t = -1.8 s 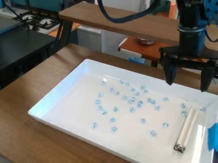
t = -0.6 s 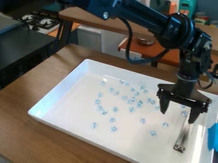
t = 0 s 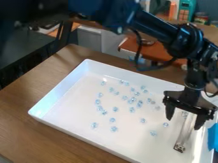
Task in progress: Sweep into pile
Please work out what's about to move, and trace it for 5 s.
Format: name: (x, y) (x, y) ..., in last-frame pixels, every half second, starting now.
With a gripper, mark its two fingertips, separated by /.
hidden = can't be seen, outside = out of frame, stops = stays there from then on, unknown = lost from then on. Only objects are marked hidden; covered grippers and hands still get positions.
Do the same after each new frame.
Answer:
silver metal bar: (186, 129) (186, 129) (186, 129) (176, 125) (157, 118) (132, 112) (108, 108) (87, 105) (86, 98) (121, 93) (158, 105)
small blue beads: (134, 104) (134, 104) (134, 104) (133, 104) (129, 103) (122, 101) (112, 99) (101, 97) (95, 95) stops
black robot gripper: (169, 120)/(196, 130) (176, 124)/(198, 132) (180, 126)/(196, 132) (171, 122)/(184, 126) (152, 113)/(164, 116) (128, 105)/(139, 109) (106, 101)/(115, 104) (85, 97)/(94, 102) (84, 91)/(94, 95) (118, 86)/(129, 89) (154, 99)/(166, 101)

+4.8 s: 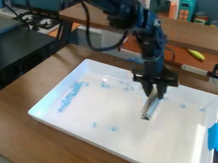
silver metal bar: (152, 102) (167, 108) (182, 113) (198, 119) (200, 120) (199, 120) (178, 113) (149, 104) (130, 95) (114, 90) (116, 90)
small blue beads: (94, 95) (94, 95) (94, 95) (94, 95) (94, 95) (94, 95) (93, 95) (91, 94) (89, 94) stops
black robot gripper: (149, 96)/(160, 99) (163, 103)/(176, 105) (178, 109)/(191, 111) (192, 115)/(206, 117) (194, 116)/(208, 118) (193, 116)/(207, 118) (173, 109)/(186, 111) (144, 100)/(156, 102) (125, 92)/(136, 93) (110, 86)/(120, 87) (112, 86)/(123, 87)

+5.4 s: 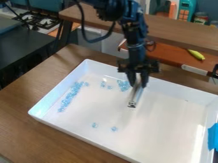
silver metal bar: (136, 91) (138, 101) (125, 97) (112, 94) (96, 91) (86, 91) (97, 101) (107, 112) (118, 122) (97, 117) (76, 112)
small blue beads: (89, 94) (88, 94) (86, 93) (84, 93) (80, 92) (78, 91) (78, 91) (77, 91) (77, 91) (75, 91) (73, 91)
black robot gripper: (133, 87)/(143, 88) (134, 96)/(145, 98) (121, 93)/(132, 94) (107, 89)/(118, 91) (91, 86)/(102, 88) (83, 85)/(93, 88) (94, 95)/(104, 98) (105, 105)/(115, 109) (115, 114)/(126, 119) (95, 109)/(106, 114) (74, 104)/(85, 109)

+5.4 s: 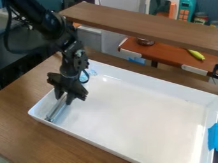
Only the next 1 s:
silver metal bar: (59, 108) (96, 95) (146, 98)
black robot gripper: (58, 99)/(68, 105) (92, 88)/(104, 91) (140, 91)/(153, 94)

